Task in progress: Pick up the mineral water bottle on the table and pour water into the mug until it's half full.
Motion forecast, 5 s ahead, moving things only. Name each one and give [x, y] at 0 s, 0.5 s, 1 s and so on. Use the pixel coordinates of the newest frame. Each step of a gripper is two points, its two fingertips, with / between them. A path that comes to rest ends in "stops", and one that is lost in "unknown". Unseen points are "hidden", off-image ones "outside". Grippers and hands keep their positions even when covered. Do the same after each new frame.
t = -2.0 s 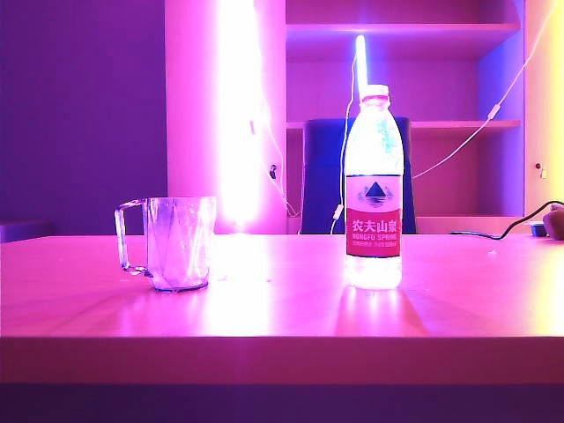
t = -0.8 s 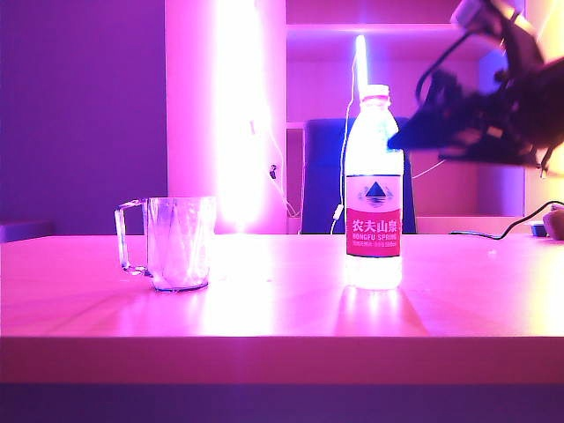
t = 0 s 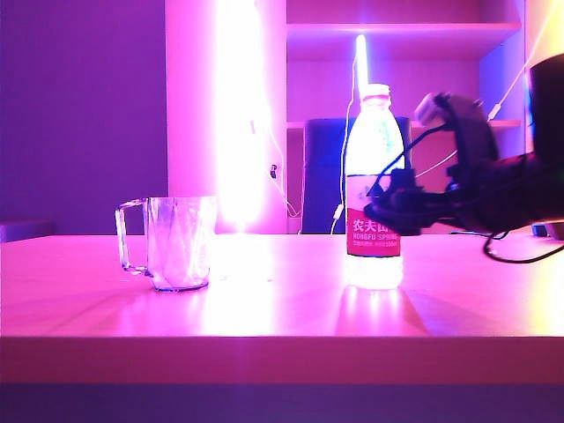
clear water bottle with red label: [374, 189] [374, 189] [377, 189] [362, 142] [325, 130] [330, 137] [330, 137] [330, 139] [335, 147] [324, 171] [303, 167]
robot's right gripper: [366, 213]/[417, 213] [347, 217]/[394, 217] [350, 219]/[379, 219] [341, 180]/[370, 171] [315, 157]/[339, 137] [326, 171]/[348, 149] [326, 171]/[348, 149] [326, 172]/[347, 149] [335, 180]/[353, 155] [329, 200]/[342, 171] [303, 206]/[309, 176]

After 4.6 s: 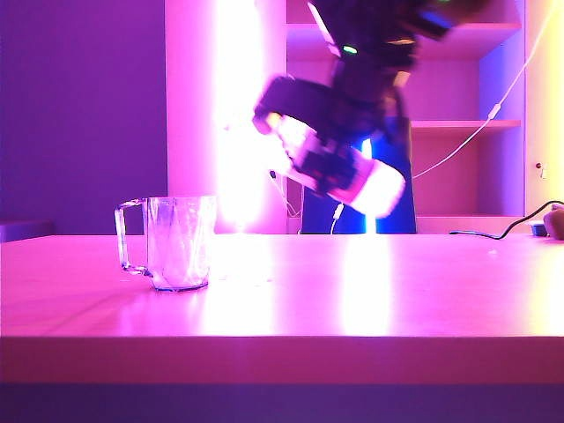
clear water bottle with red label: [315, 163] [301, 168] [293, 171] [295, 170] [300, 169] [300, 169] [300, 168] [300, 168] [302, 166] [301, 160] [299, 159]
robot's right gripper: [320, 191]/[332, 163] [303, 202]/[309, 171] [317, 197]/[319, 164] [320, 194]/[320, 162] [325, 193]/[323, 160] [325, 193]/[323, 160] [325, 192]/[323, 159] [325, 192]/[323, 159] [330, 190]/[325, 157] [327, 181]/[321, 148] [326, 181]/[321, 148]

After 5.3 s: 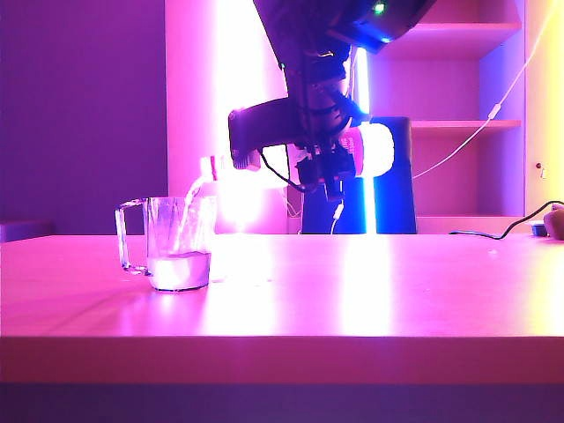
clear water bottle with red label: [299, 159] [299, 159] [299, 158] [297, 156] [386, 157] [427, 185] [430, 188] stops
robot's right gripper: [326, 181]/[321, 148] [327, 181]/[321, 148] [327, 181]/[320, 148] [309, 197]/[322, 167] [368, 185]/[403, 181] [404, 216]/[438, 218] [390, 231]/[446, 234] [414, 220]/[476, 223] [498, 74]/[501, 75] outside [556, 19]/[556, 19]

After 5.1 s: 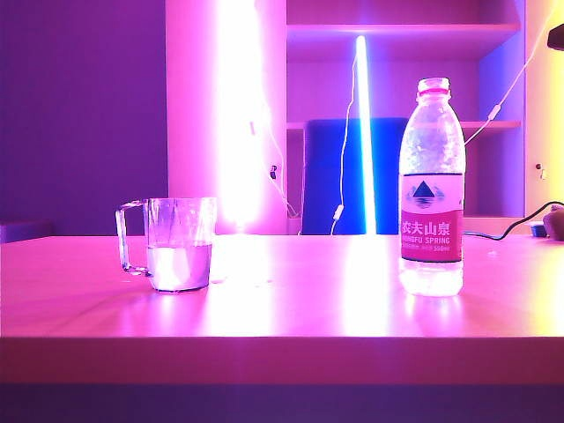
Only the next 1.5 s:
robot's right gripper: [554, 29]/[554, 29] [552, 92]/[553, 92] [552, 136]/[552, 136] outside

